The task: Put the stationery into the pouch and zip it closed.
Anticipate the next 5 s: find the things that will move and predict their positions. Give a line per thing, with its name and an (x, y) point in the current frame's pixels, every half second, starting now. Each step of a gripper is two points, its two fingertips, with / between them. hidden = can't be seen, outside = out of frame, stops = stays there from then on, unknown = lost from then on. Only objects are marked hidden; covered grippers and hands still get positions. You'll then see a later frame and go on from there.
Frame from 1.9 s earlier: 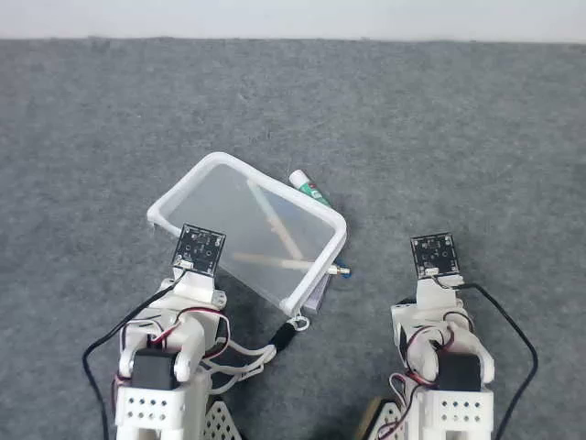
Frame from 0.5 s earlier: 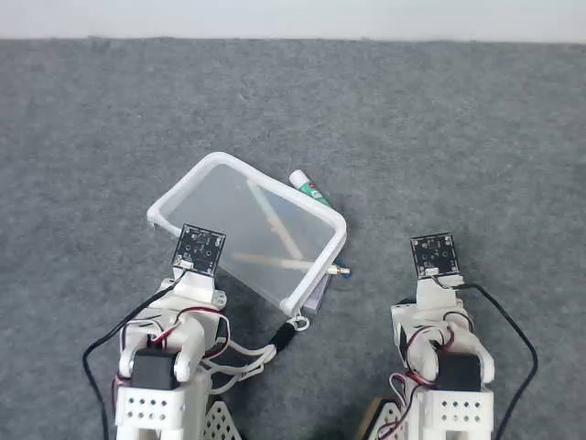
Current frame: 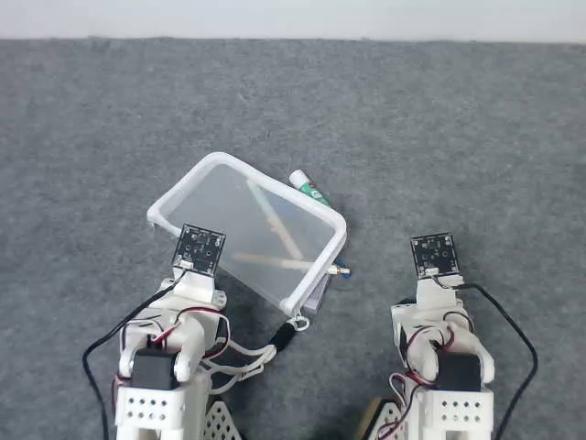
white mesh zipper pouch: (248, 231) (248, 231) (248, 231) (248, 231) (248, 231) (248, 231) (245, 228) (227, 204) stops
left gripper: (196, 290)/(203, 291) (197, 290)/(204, 291) (196, 287)/(204, 289) (180, 270)/(189, 270) (172, 264)/(182, 264) (138, 266)/(178, 251) (125, 269)/(179, 248) stops
right gripper: (409, 299)/(418, 297) (409, 299)/(418, 297) (409, 299)/(418, 297) (415, 275)/(423, 274) (398, 267)/(415, 267) (350, 280)/(378, 269) (310, 280)/(341, 268) (296, 255)/(326, 246) (276, 289)/(306, 277) (268, 314)/(295, 302) (269, 315)/(288, 305)

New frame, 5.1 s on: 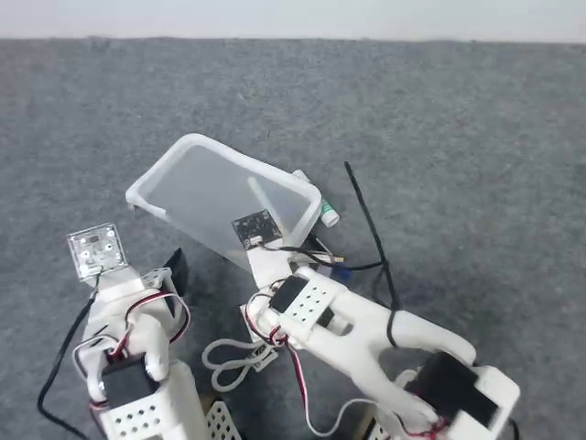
white mesh zipper pouch: (225, 206) (219, 206) (216, 195) (217, 192) (218, 190) (216, 189) (215, 188) (213, 187) (209, 183) (216, 181) (234, 183)
left gripper: (125, 269)/(179, 248) (125, 267)/(184, 245) (132, 248)/(205, 235) (154, 243)/(230, 240) (177, 238)/(255, 246) (181, 238)/(257, 245) (186, 238)/(259, 245) (187, 236)/(258, 242) (178, 232)/(240, 234) (180, 232)/(213, 233) (180, 232)/(191, 235)
right gripper: (269, 315)/(287, 306) (270, 293)/(280, 288) (268, 260)/(277, 255) (268, 254)/(277, 249) (267, 248)/(277, 243) (268, 250)/(278, 244) (269, 251)/(279, 246) (270, 252)/(279, 247) (269, 251)/(279, 245) (275, 240)/(284, 235) (292, 224)/(301, 219)

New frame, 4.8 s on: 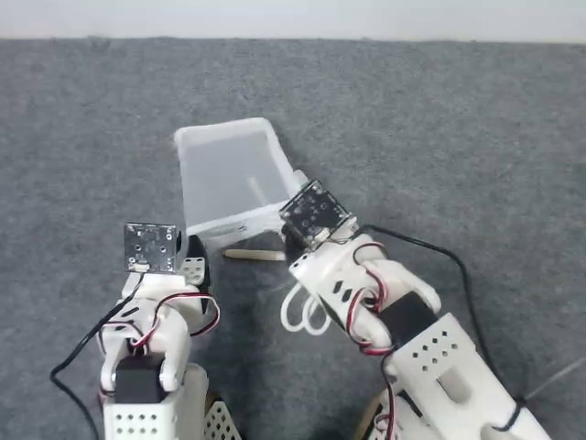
white mesh zipper pouch: (234, 182) (234, 183) (244, 191) (254, 198) (246, 203) (207, 207) (188, 209) stops
green and white glue stick: (314, 198) (314, 198) (314, 198) (314, 198) (314, 198) (314, 198) (314, 198) (314, 198) hidden (312, 204) (314, 212)
left gripper: (180, 232)/(193, 235) (179, 232)/(188, 235) (179, 230)/(206, 238) (178, 229)/(223, 241) (178, 230)/(203, 242) (143, 229)/(155, 235) (124, 233)/(133, 235) stops
right gripper: (284, 228)/(293, 223) (305, 218)/(314, 213) (314, 221)/(324, 218) (323, 225)/(333, 224) (325, 225)/(337, 225) (334, 232)/(363, 213) (322, 231)/(355, 207) (305, 213)/(337, 194) (299, 207)/(330, 190) (298, 208)/(325, 192) (303, 212)/(322, 200)

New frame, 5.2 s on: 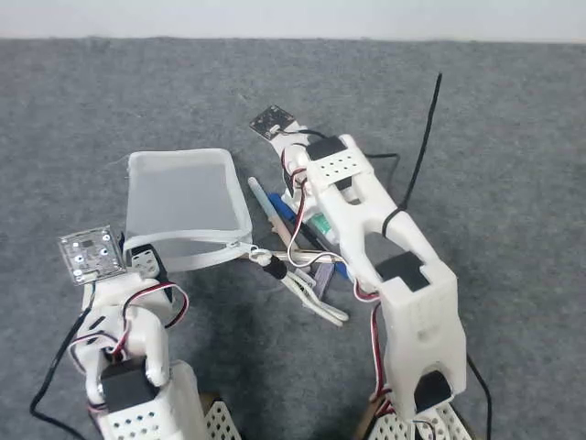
white mesh zipper pouch: (187, 209) (190, 207) (193, 205) (193, 201) (190, 202) stops
green and white glue stick: (316, 216) (327, 214) (338, 212) (344, 212) (338, 170) (291, 163) (226, 180) (198, 175) (198, 177) (200, 168) (195, 182)
left gripper: (123, 233)/(132, 236) (122, 222)/(131, 225) (121, 211)/(130, 214) (118, 198)/(127, 198) (128, 195)/(137, 194) stops
right gripper: (306, 214)/(320, 204) (317, 212)/(332, 204) (328, 210)/(344, 203) (334, 208)/(351, 203) (327, 166)/(346, 161) (273, 162)/(298, 148) (205, 182)/(232, 161) (178, 174)/(204, 153) (180, 177)/(206, 157) (186, 167)/(211, 148) (194, 181)/(218, 159)

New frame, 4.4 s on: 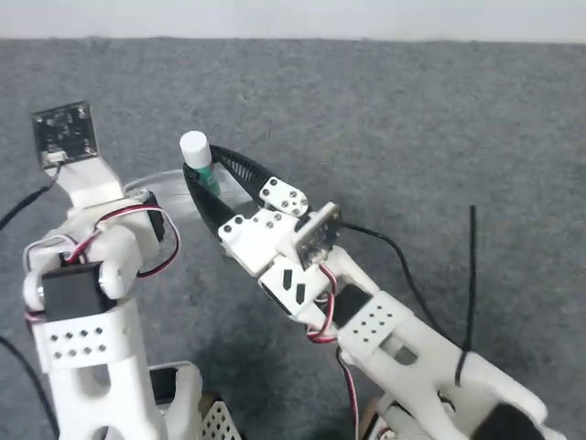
white mesh zipper pouch: (190, 195) (188, 199) (186, 202) (183, 204) (150, 201) (133, 201) stops
green and white glue stick: (201, 165) (196, 179) (191, 193) (185, 203) (153, 205) (137, 208) stops
left gripper: (130, 194)/(139, 193) (128, 195)/(137, 194) (125, 196)/(135, 195) (121, 197)/(130, 196) (90, 205)/(99, 203) (75, 210)/(84, 207) stops
right gripper: (184, 164)/(210, 146) (193, 178)/(217, 157) (201, 193)/(223, 169) (217, 203)/(239, 177) (257, 224)/(285, 201) (287, 263)/(318, 247) (302, 284)/(335, 279) (307, 287)/(336, 286) (312, 288)/(333, 289) (315, 288)/(331, 290) (314, 283)/(331, 285)

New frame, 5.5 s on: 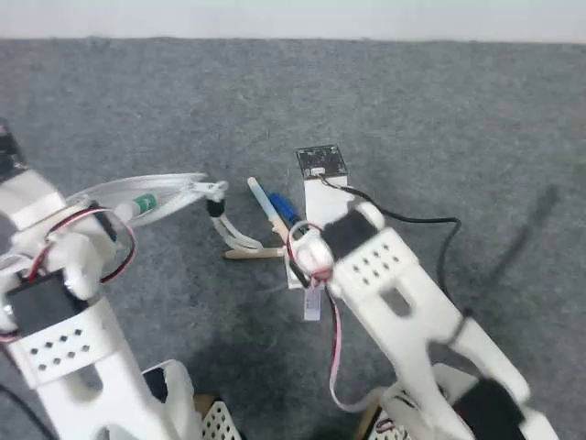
white mesh zipper pouch: (140, 199) (156, 197) (169, 195) (169, 197) (169, 199) (169, 200) (168, 198) (168, 196) (142, 198) (122, 200) (119, 201)
green and white glue stick: (136, 206) (147, 200) (157, 196) (157, 196) (157, 197) (156, 197) (150, 198) (144, 198) (130, 206) (115, 214) (112, 215)
small lilac rectangular case: (313, 291) (282, 273) (239, 242) (221, 225) (204, 207) (188, 194) (181, 195) (174, 196) (157, 200) (138, 206) (135, 207)
left gripper: (80, 207)/(89, 204) (95, 203)/(104, 200) (109, 199)/(118, 197) (109, 199)/(118, 197) (109, 199)/(118, 197) (109, 199)/(118, 197) (108, 199)/(117, 198) (106, 200)/(116, 198) (83, 207)/(92, 205) (65, 213)/(74, 210) (62, 214)/(71, 211)
right gripper: (305, 277)/(321, 277) (272, 254)/(298, 246) (228, 229)/(255, 214) (207, 214)/(231, 198) (187, 200)/(207, 182) (170, 190)/(188, 170) (171, 200)/(191, 175) (172, 210)/(194, 179) (193, 231)/(218, 200) (243, 225)/(270, 202) (260, 220)/(289, 199)

